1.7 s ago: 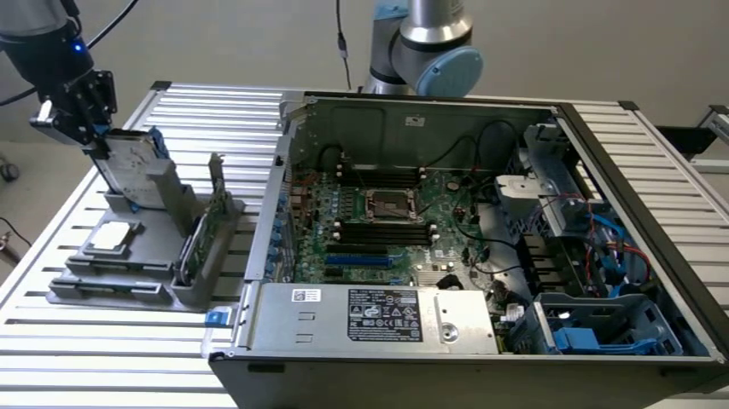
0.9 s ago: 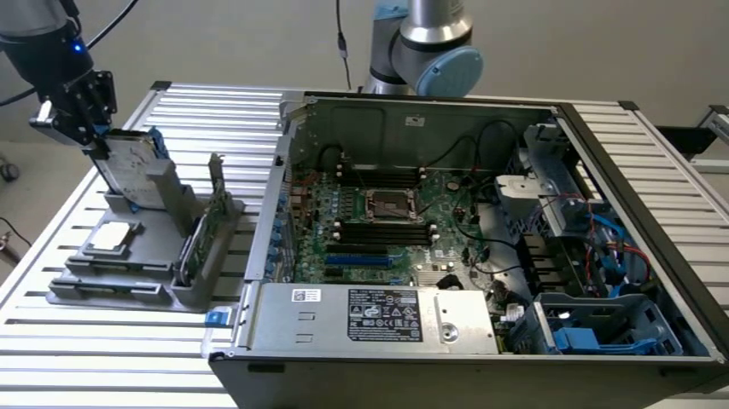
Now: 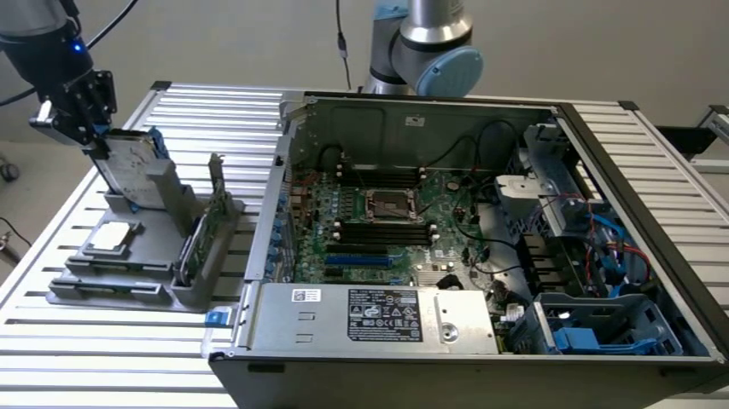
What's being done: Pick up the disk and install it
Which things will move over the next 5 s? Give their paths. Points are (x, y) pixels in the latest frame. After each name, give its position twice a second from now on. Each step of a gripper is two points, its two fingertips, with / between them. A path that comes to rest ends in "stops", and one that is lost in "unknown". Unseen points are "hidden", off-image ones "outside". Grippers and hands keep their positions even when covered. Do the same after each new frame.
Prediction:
hard disk in blue caddy: (139, 170) (138, 166) (135, 158) (131, 147) (127, 135) (122, 122) (126, 108) (135, 92) (144, 76) (154, 61) (169, 54)
gripper: (114, 151)/(106, 161) (112, 147)/(104, 158) (107, 138)/(99, 149) (101, 127)/(92, 137) (93, 114)/(84, 124) (91, 100)/(82, 110) (94, 86)/(84, 96) (99, 69)/(90, 79) (106, 52)/(97, 62) (119, 28)/(110, 38) (136, 21)/(127, 30)

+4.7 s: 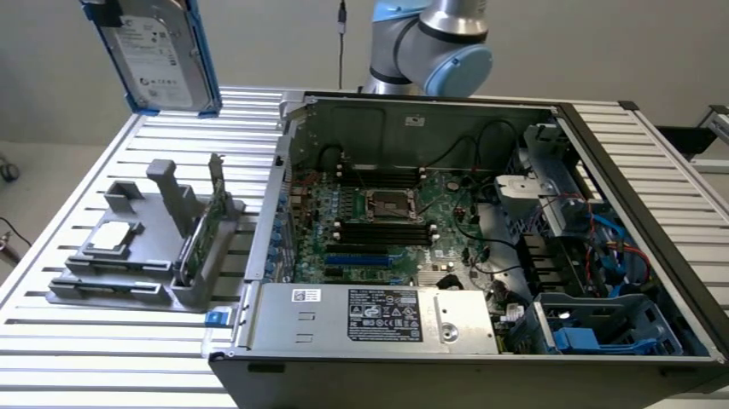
hard disk in blue caddy: (157, 55) (176, 53) (195, 52) (215, 53) (234, 53) (254, 56) (273, 58) (292, 61) (313, 64) (335, 68) (357, 72)
gripper: (125, 24)/(116, 33) (143, 20)/(135, 29) (163, 19)/(155, 28) (183, 18)/(176, 28) (203, 19)/(197, 29) (223, 22)/(217, 32) (243, 26)/(238, 36) (263, 30)/(259, 40) (284, 34)/(280, 45) (305, 38)/(303, 49) (327, 43)/(325, 54)

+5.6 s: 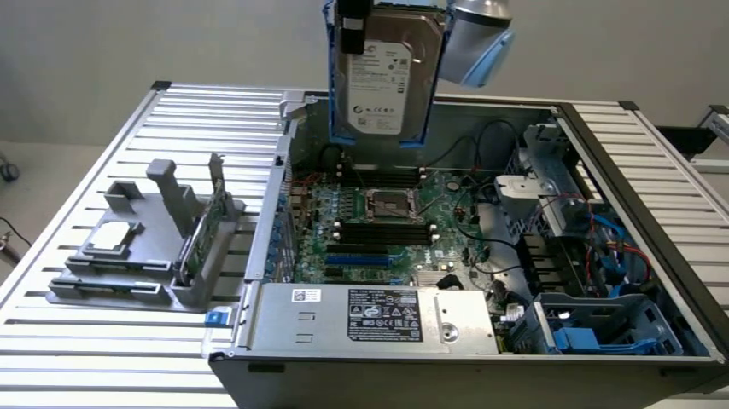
hard disk in blue caddy: (384, 76) (406, 81) (425, 86) (444, 92) (461, 98) (481, 106) (499, 114) (516, 124) (528, 139) (543, 154) (559, 172)
gripper: (354, 48)/(353, 60) (375, 53)/(375, 65) (393, 58)/(394, 71) (410, 64)/(411, 78) (426, 71)/(428, 84) (444, 77)/(447, 92) (462, 85)/(466, 100) (478, 94)/(483, 110) (487, 108)/(493, 126) (498, 124)/(505, 143) (512, 141)/(519, 161)

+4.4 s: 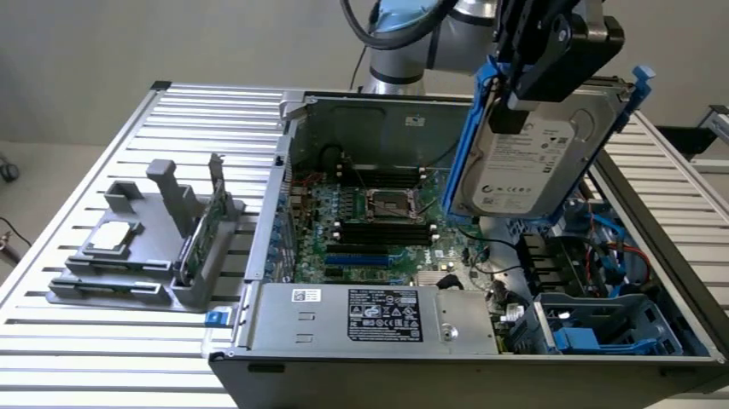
hard disk in blue caddy: (540, 151) (556, 168) (574, 184) (595, 199) (623, 212) (647, 224) (662, 234) (664, 242) (663, 249) (662, 255) (661, 262)
gripper: (496, 121)/(502, 139) (509, 138)/(516, 158) (524, 155)/(533, 176) (545, 169)/(555, 192) (574, 181)/(585, 205) (605, 190)/(618, 215) (624, 199)/(639, 225) (633, 210)/(648, 237) (644, 218)/(659, 246) (641, 227)/(655, 255) (636, 233)/(650, 262)

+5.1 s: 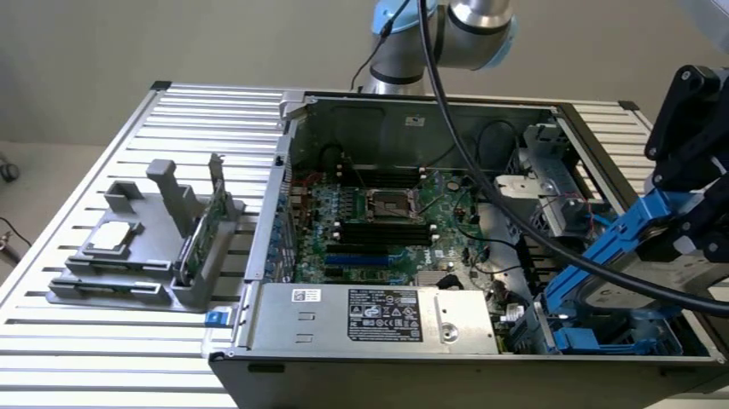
hard disk in blue caddy: (661, 264) (660, 266) (660, 269) (660, 271) (659, 274) (656, 276) (654, 277) (652, 280) (649, 283) (646, 285) (643, 288)
gripper: (636, 234)/(649, 263) (634, 237)/(647, 266) (635, 240)/(649, 268) (638, 244)/(652, 273) (638, 246)/(652, 275) (636, 247)/(650, 276) (634, 249)/(648, 278) (633, 251)/(647, 280) (629, 255)/(643, 283) (626, 258)/(639, 286) (622, 261)/(636, 289)

